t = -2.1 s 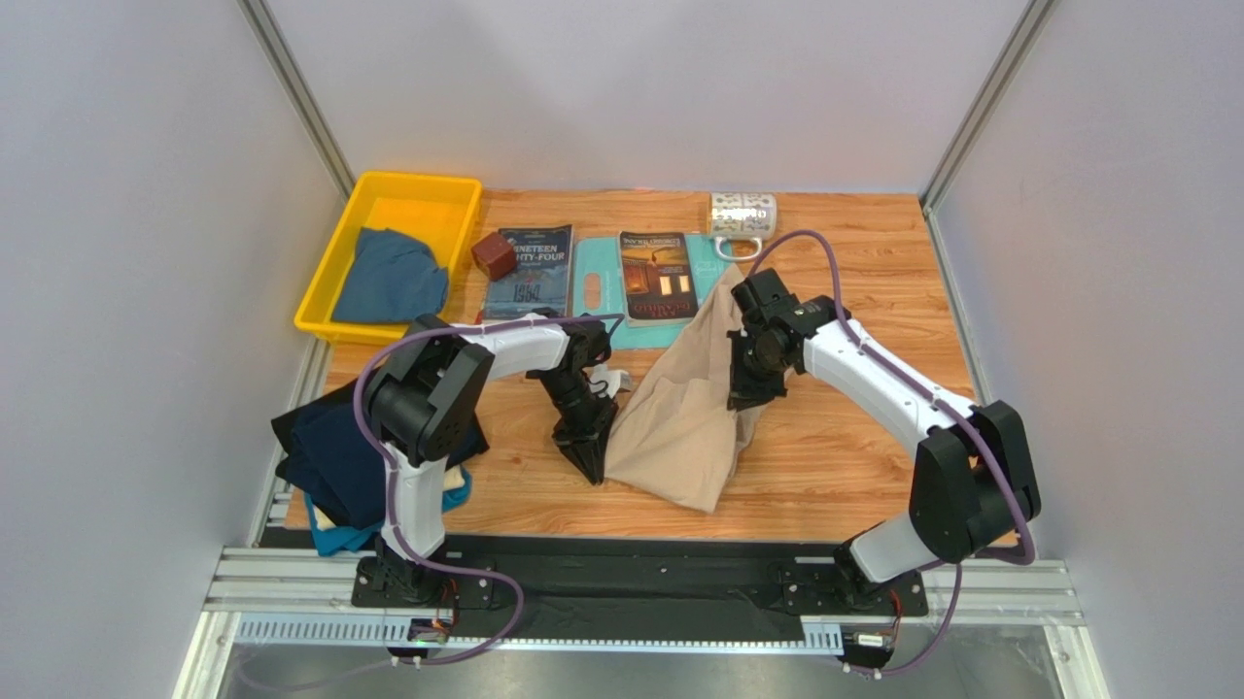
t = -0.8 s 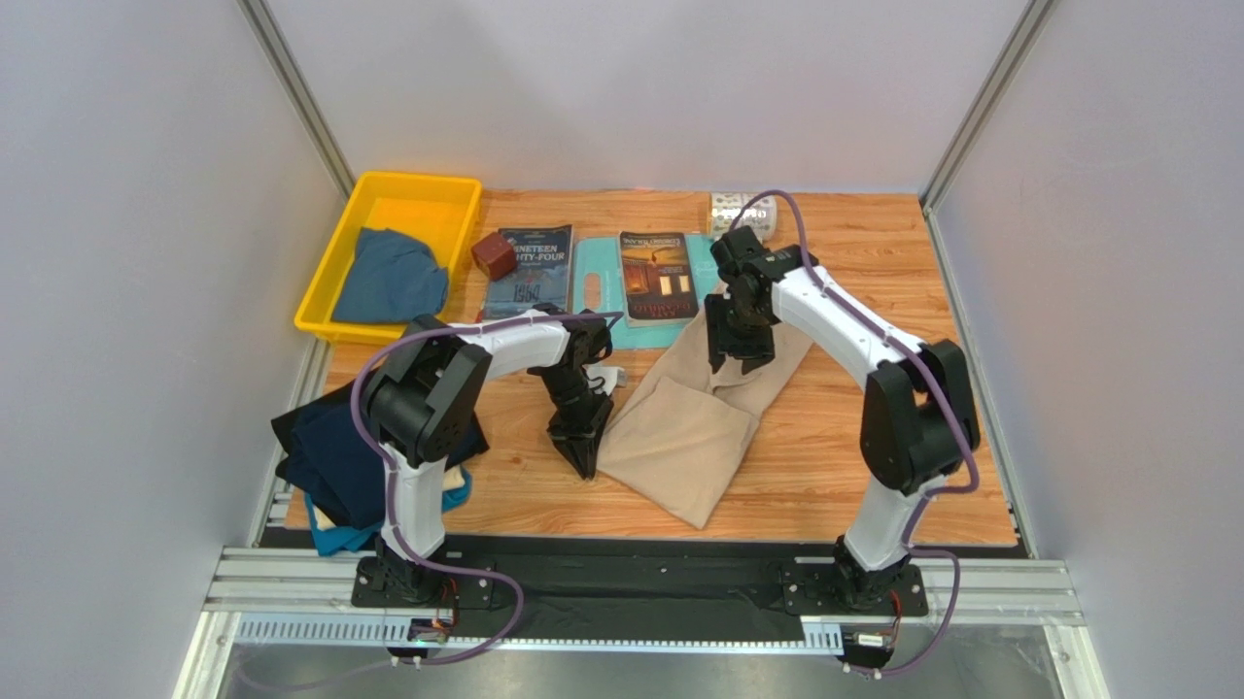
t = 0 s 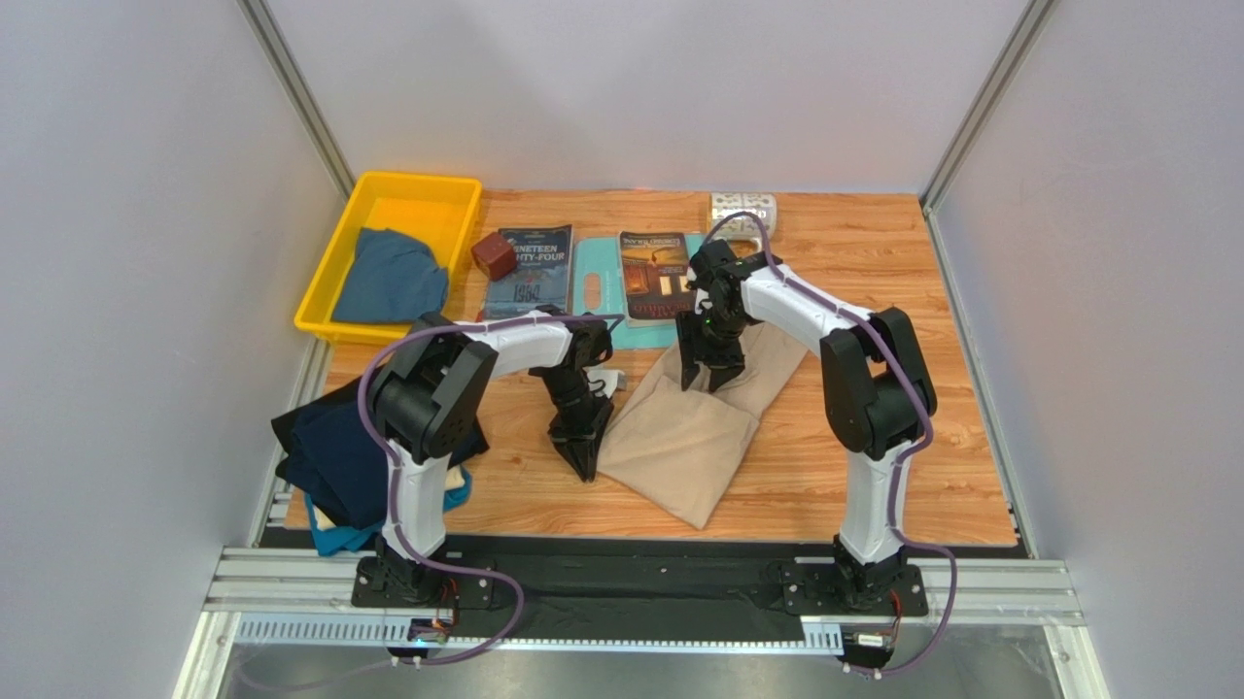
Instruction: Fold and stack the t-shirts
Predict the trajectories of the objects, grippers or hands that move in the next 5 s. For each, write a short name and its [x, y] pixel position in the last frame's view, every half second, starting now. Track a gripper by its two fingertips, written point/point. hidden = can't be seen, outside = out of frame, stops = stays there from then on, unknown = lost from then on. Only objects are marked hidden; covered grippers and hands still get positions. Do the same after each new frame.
beige t-shirt: [707, 396] [709, 395] [708, 393] [708, 391] [710, 390] [711, 388] [711, 388] [711, 388] [712, 388] [715, 387] [730, 374]
robot's left gripper: [589, 480]/[592, 480] [590, 479]/[593, 479] [589, 477]/[592, 478] [585, 473]/[587, 473] [594, 472]/[595, 472] [599, 472]/[600, 472] [599, 471]/[601, 471] [599, 471]/[601, 471] [599, 471]/[600, 471] [600, 470]/[600, 470] [622, 440]/[622, 440]
robot's right gripper: [686, 387]/[710, 388] [679, 394]/[686, 394] [661, 359]/[661, 359] [682, 388]/[696, 388] [711, 364]/[740, 366] [733, 490]/[766, 497] [712, 511]/[744, 518] [690, 511]/[719, 518] [682, 513]/[705, 521] [701, 515]/[703, 516] [716, 499]/[716, 499]

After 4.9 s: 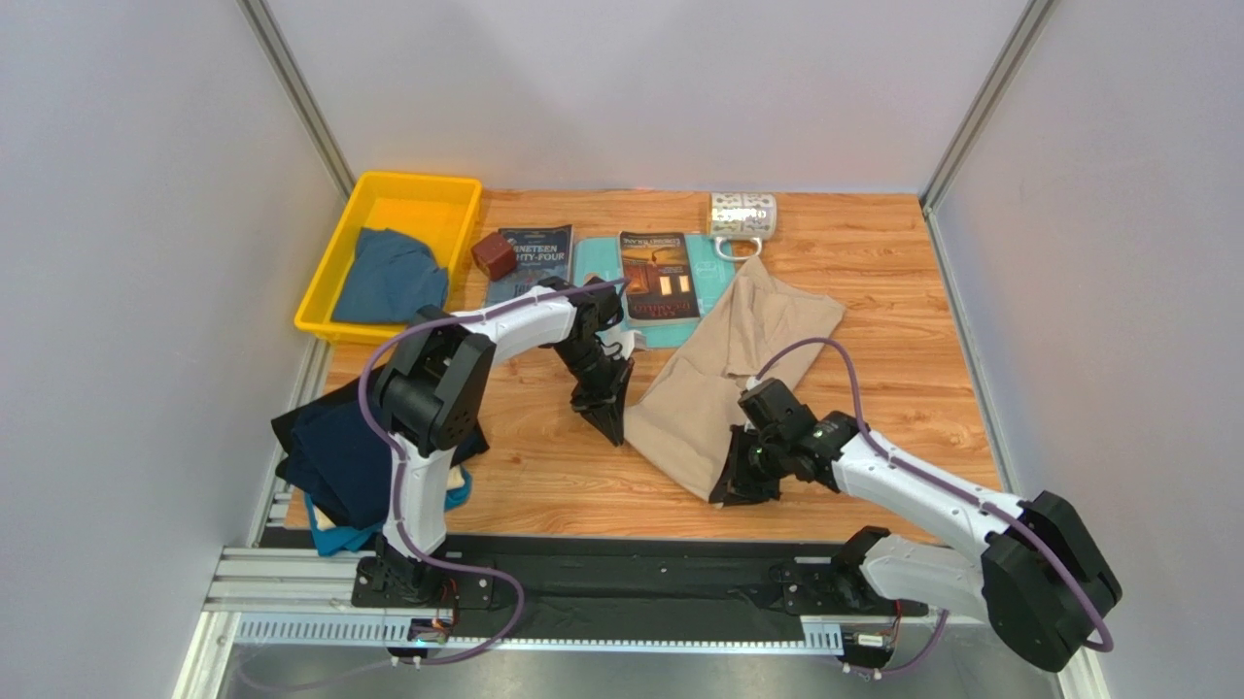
beige t-shirt: [729, 377] [742, 356] [751, 339] [763, 330] [769, 326] [774, 318] [776, 317] [776, 317] [778, 315] [789, 308] [794, 300]
robot's left gripper: [621, 443]/[621, 443] [658, 368]/[658, 368] [703, 307]/[703, 307] [741, 287]/[741, 287] [745, 298]/[745, 298] [738, 300]/[749, 300] [706, 308]/[722, 305] [710, 290]/[723, 287] [755, 339]/[760, 338] [761, 356]/[761, 356] [756, 354]/[756, 354]
robot's right gripper: [715, 502]/[715, 502] [719, 447]/[719, 447] [770, 378]/[770, 378] [798, 362]/[798, 362] [819, 349]/[819, 349] [819, 326]/[821, 327] [829, 295]/[846, 302] [805, 283]/[815, 287] [781, 325]/[786, 327] [799, 304]/[802, 305] [806, 295]/[808, 296]

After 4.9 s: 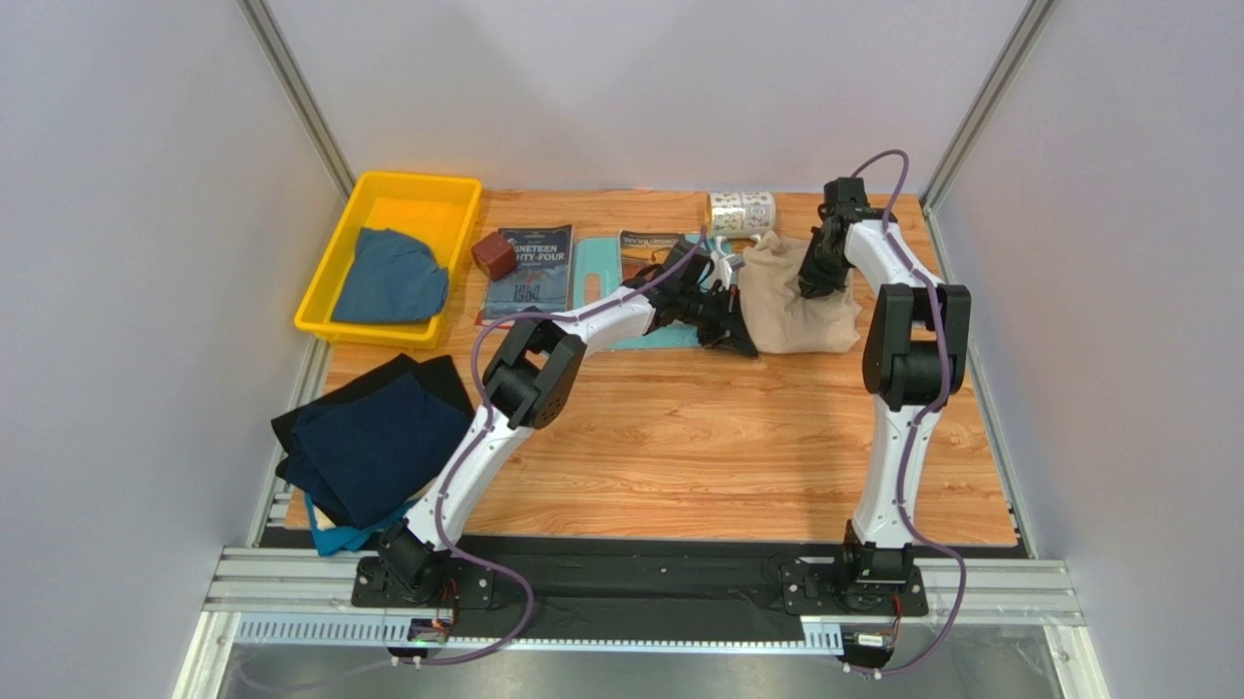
beige t-shirt: [795, 299] [789, 305] [753, 381] [753, 385] [759, 386] [772, 384] [773, 378] stops
robot's left gripper: [758, 355]/[758, 355] [726, 346]/[732, 343] [707, 321]/[714, 318] [731, 387]/[738, 385] [730, 421]/[730, 421] [734, 423]/[734, 423] [729, 425]/[729, 425] stops
robot's right gripper: [807, 294]/[810, 295] [800, 308]/[803, 310] [759, 388]/[762, 389] [762, 376]/[766, 377] [781, 385]/[784, 386] [812, 381]/[814, 382] [813, 358]/[816, 359] [829, 336]/[832, 337] [824, 363]/[828, 364] [822, 383]/[824, 384] [823, 369]/[825, 369]

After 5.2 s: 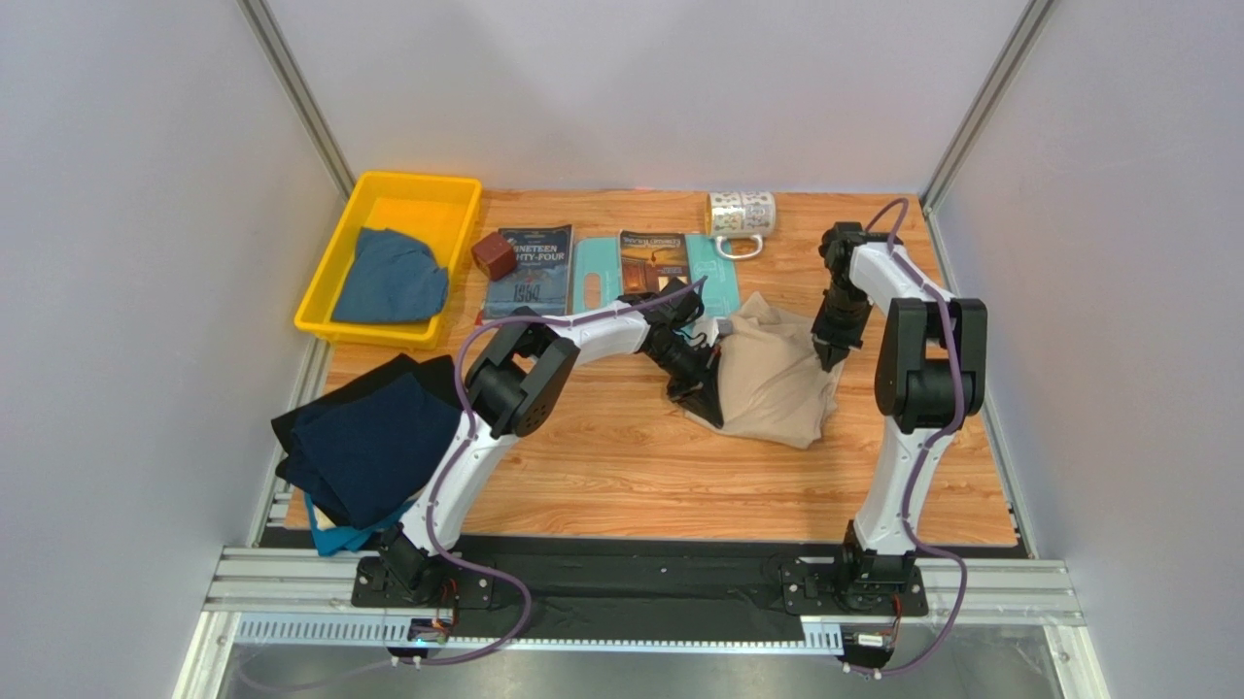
robot's left gripper: [721, 425]/[721, 425] [711, 422]/[711, 422] [715, 377]/[719, 376] [733, 370]/[736, 369] [735, 368]/[738, 367] [716, 363]/[720, 362] [704, 358]/[708, 356] [700, 388]/[707, 385] [679, 374]/[687, 370] stops
robot's right gripper: [829, 367]/[831, 368] [857, 360]/[859, 360] [810, 368]/[815, 371] [778, 413]/[781, 414] [780, 435]/[783, 436] [796, 406]/[806, 409] [798, 390]/[807, 393] [799, 381]/[818, 388] [793, 425]/[818, 441] [776, 425]/[800, 449] [777, 402]/[798, 425]

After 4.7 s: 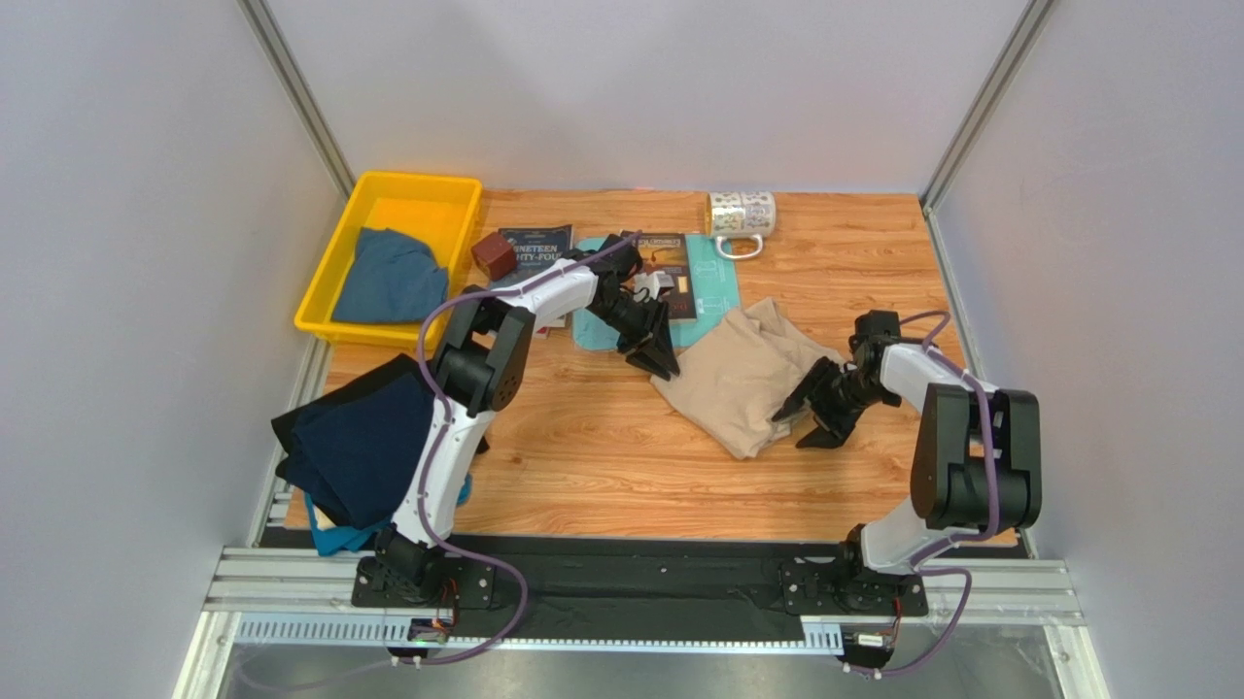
beige t-shirt: [746, 379] [744, 379] [744, 379] [740, 377] [743, 380] [737, 398] [733, 413] [733, 417] [733, 419] [694, 399] [633, 389]
robot's left gripper: [672, 378]/[680, 374] [677, 372]/[684, 369] [687, 381]/[694, 378] [688, 390]/[695, 387] [669, 366]/[676, 362] [671, 351]/[683, 345] [673, 387]/[686, 380] [699, 411]/[711, 404] [709, 414]/[709, 414] [665, 400]/[665, 400] [612, 370]/[612, 370]
robot's right gripper: [775, 418]/[797, 442] [772, 409]/[793, 433] [770, 413]/[786, 432] [772, 419]/[772, 419] [786, 412]/[786, 412] [788, 433]/[788, 433] [784, 447]/[784, 447] [783, 449]/[783, 449] [782, 449]/[782, 449] [784, 406]/[799, 415] [786, 415]/[797, 421]

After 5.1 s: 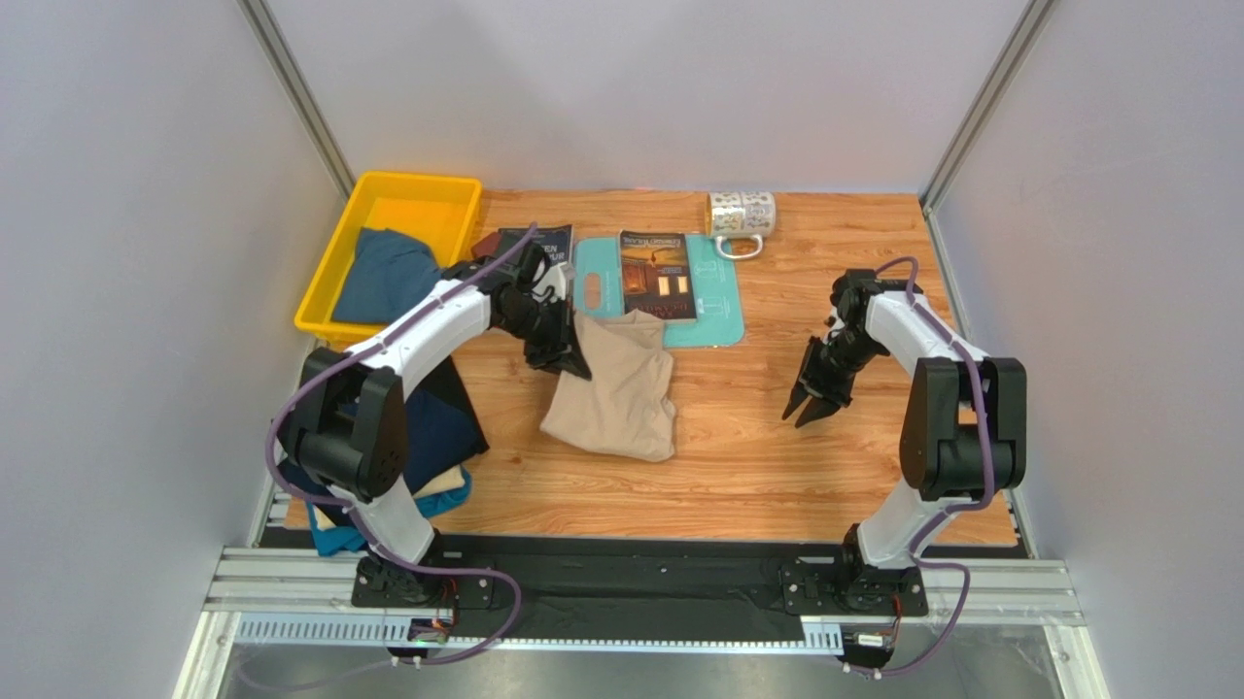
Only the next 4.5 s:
beige t-shirt: [614, 388] [539, 400] [478, 373] [443, 375] [422, 399] [421, 413] stops
robot's left gripper: [589, 377]/[589, 377] [511, 390]/[511, 390] [441, 345]/[441, 345] [406, 368]/[406, 368] [379, 408]/[379, 408] [373, 428]/[375, 426] [356, 410]/[369, 396] [411, 438]/[415, 434] [398, 448]/[404, 440] [401, 433]/[408, 424]
robot's right gripper: [786, 417]/[796, 423] [784, 425]/[793, 430] [780, 430]/[787, 434] [778, 434]/[785, 438] [778, 448]/[785, 452] [778, 451]/[785, 455] [778, 451]/[785, 455] [781, 450]/[786, 454] [783, 447]/[789, 450] [777, 423]/[785, 430]

